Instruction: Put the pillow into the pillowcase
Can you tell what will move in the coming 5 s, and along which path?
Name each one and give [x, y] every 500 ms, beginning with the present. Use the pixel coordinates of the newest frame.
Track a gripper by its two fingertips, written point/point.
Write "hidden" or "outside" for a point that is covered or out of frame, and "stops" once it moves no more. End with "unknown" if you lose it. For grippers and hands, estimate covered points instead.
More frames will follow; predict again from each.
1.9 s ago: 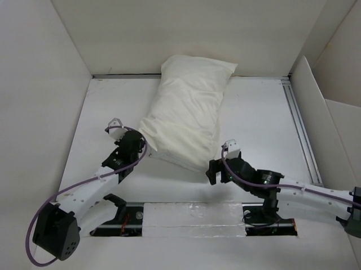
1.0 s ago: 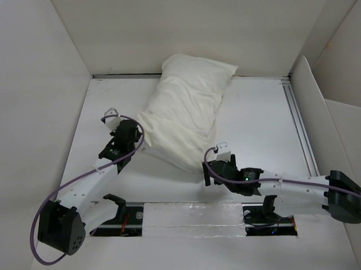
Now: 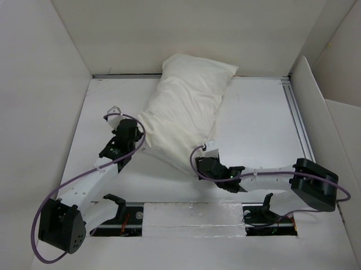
cream pillowcase: [186, 111] [189, 106] [195, 92] [195, 101] [192, 103] [182, 103] [213, 100] [209, 104] [212, 108] [209, 125] [210, 143]
white pillow: [185, 115] [188, 114] [196, 92] [193, 103] [189, 108] [179, 108] hidden hidden hidden hidden hidden
robot's left gripper: [135, 128]/[136, 128] [138, 123]/[138, 123] [121, 22]/[122, 22] [140, 40]/[141, 40] [97, 37]/[98, 37] [154, 28]/[155, 28] [157, 25]/[158, 25] [116, 22]/[116, 22] [165, 24]/[165, 24] [117, 36]/[118, 36] [103, 31]/[104, 31]
robot's right gripper: [198, 168]/[208, 165] [205, 150]/[205, 150] [272, 45]/[272, 45] [269, 58]/[269, 58] [304, 59]/[304, 59] [278, 55]/[278, 55] outside [350, 68]/[350, 68] [309, 49]/[309, 49] [345, 72]/[345, 72] [342, 68]/[342, 68]

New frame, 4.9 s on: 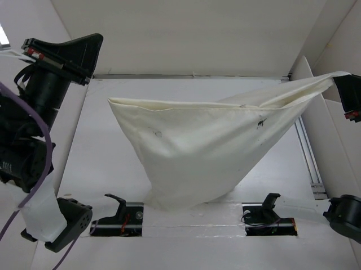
cream pillowcase: [208, 142] [220, 149] [172, 125] [181, 130] [187, 133] [187, 134] [186, 124] [181, 110] [181, 110] [194, 114] [207, 118]
robot's left gripper: [102, 32]/[103, 32] [121, 35]/[122, 35] [109, 38]/[111, 37] [97, 61]/[125, 51] [130, 66]/[152, 61] [155, 99]/[171, 93] [146, 126]/[162, 117] [156, 120]/[175, 115] [131, 78]/[148, 69] [139, 103]/[154, 93] [162, 130]/[179, 122]
robot's right gripper: [339, 69]/[339, 69] [305, 53]/[305, 53] [195, 44]/[195, 44] [199, 31]/[221, 29] [194, 125]/[213, 117] [196, 189]/[211, 180] [215, 154]/[233, 153] [234, 106]/[255, 108] [182, 168]/[192, 159] [223, 130]/[239, 133] [237, 120]/[253, 121]

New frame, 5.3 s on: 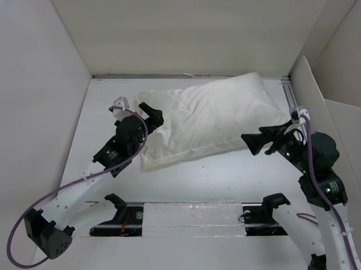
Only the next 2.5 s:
robot's left gripper: [143, 121]/[160, 111] [121, 123]/[140, 115] [68, 151]/[85, 144] [76, 148]/[96, 142] [81, 143]/[101, 136] [78, 146]/[99, 138]
robot's right gripper: [242, 134]/[258, 128] [281, 148]/[304, 140] [294, 157]/[318, 149] [288, 156]/[312, 149] [285, 153]/[308, 147] [285, 153]/[309, 147]

